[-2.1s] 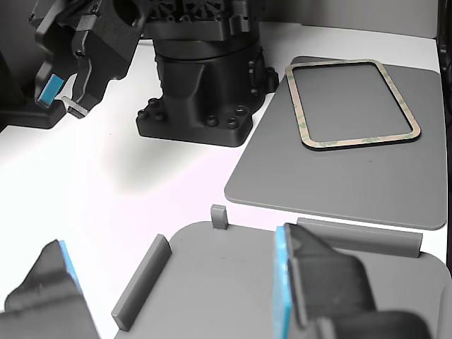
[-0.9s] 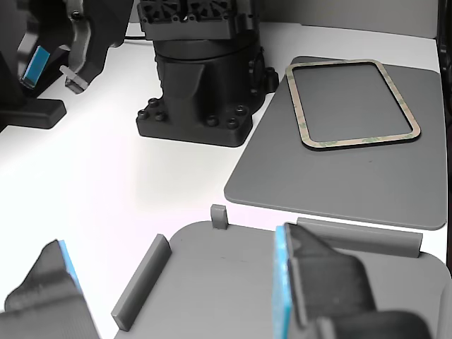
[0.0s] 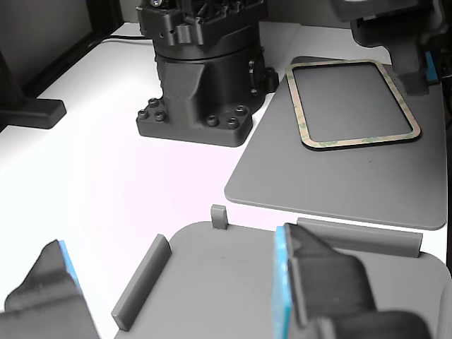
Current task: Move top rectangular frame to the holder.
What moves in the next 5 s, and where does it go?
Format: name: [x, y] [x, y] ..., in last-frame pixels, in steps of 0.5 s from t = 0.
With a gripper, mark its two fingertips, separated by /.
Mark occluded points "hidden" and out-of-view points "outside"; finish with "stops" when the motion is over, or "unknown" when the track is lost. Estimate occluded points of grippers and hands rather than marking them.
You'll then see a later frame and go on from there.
rounded rectangular frame: [350, 102] [350, 102] [350, 102] [350, 102] [350, 102] [350, 103] [351, 103] [355, 106] [370, 114] [385, 123] [362, 165]
left gripper: [434, 82]/[418, 95] [412, 101]/[420, 116] [385, 116]/[395, 133] [375, 124]/[387, 142] [377, 128]/[391, 146] [380, 132]/[391, 148] [382, 137]/[390, 149] [377, 139]/[383, 147] [341, 129]/[352, 136] [304, 120]/[321, 124] [241, 153]/[259, 157]

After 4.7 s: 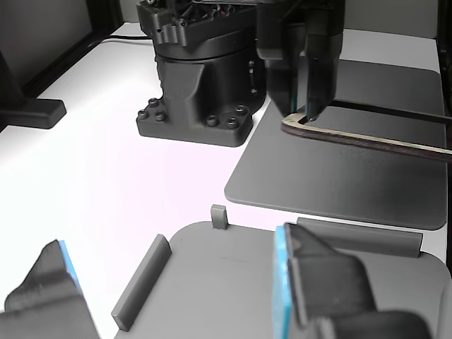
rounded rectangular frame: [391, 126] [344, 191] [297, 255] [288, 276] [290, 286] [291, 297] [289, 297] [289, 299] [288, 300] stops
left gripper: [290, 117]/[309, 119] [208, 178]/[225, 183] [127, 239]/[142, 246] [115, 262]/[130, 269] [120, 274]/[135, 282] [126, 287]/[141, 295] [126, 286]/[142, 295] [126, 289]/[142, 298] [126, 292]/[143, 301] [127, 292]/[144, 301] [117, 287]/[147, 300]

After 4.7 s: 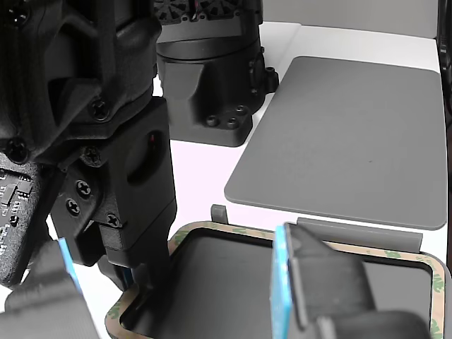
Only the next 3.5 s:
left gripper: [127, 292]/[144, 300] [110, 284]/[149, 300] [93, 277]/[153, 300] [60, 194]/[109, 215] [28, 112]/[64, 129] [22, 85]/[53, 100] [31, 96]/[63, 109] [37, 102]/[69, 114]

